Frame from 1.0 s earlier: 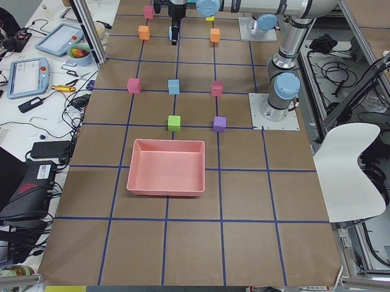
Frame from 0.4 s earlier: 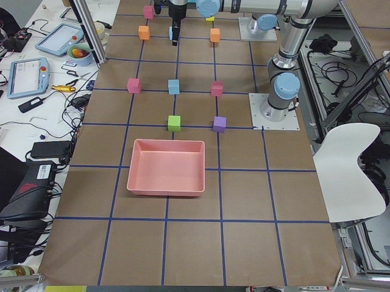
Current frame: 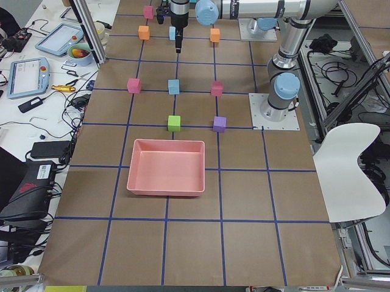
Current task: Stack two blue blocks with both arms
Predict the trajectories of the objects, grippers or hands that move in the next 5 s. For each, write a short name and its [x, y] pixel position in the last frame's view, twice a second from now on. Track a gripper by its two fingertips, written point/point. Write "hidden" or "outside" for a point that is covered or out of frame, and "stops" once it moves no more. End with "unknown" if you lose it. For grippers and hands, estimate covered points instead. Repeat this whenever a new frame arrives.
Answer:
light blue block: [174, 86] [174, 86] [174, 86] [174, 86] [174, 86] [174, 86] [174, 86] [173, 86] [170, 82] [169, 77] [173, 72]
light blue block: [174, 33] [174, 33] [174, 33] [174, 33] [174, 33] [174, 33] hidden hidden hidden hidden [191, 59]
right gripper: [179, 53]/[179, 47] [176, 66]/[176, 60] [174, 80]/[174, 73] [171, 91]/[171, 84] [172, 92]/[172, 85] [172, 92]/[172, 85] [173, 92]/[173, 85] [172, 90]/[172, 84] [169, 87]/[170, 81] [168, 82]/[169, 76] [171, 77]/[172, 71]
left gripper: outside outside outside [170, 30]/[170, 25] [169, 30]/[170, 26] [169, 31]/[169, 26] [172, 35]/[173, 30] [177, 42]/[177, 37] [181, 51]/[181, 46] [182, 51]/[182, 46] [183, 47]/[183, 42]

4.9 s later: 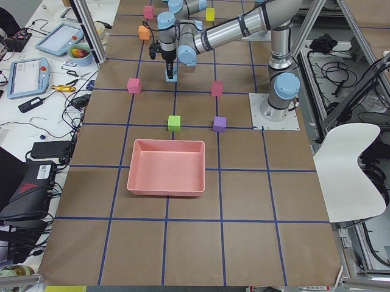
light blue block: [171, 74] [180, 62] [186, 56] [190, 53] [192, 50] stops
right gripper: [170, 78]/[171, 72] [180, 67]/[180, 61] [186, 60]/[186, 54] [190, 56]/[190, 51] [193, 54]/[193, 49] [192, 55]/[192, 49] [192, 56]/[192, 49] [187, 52]/[187, 45] [183, 48]/[183, 43] [180, 48]/[180, 42] [179, 47]/[179, 42]

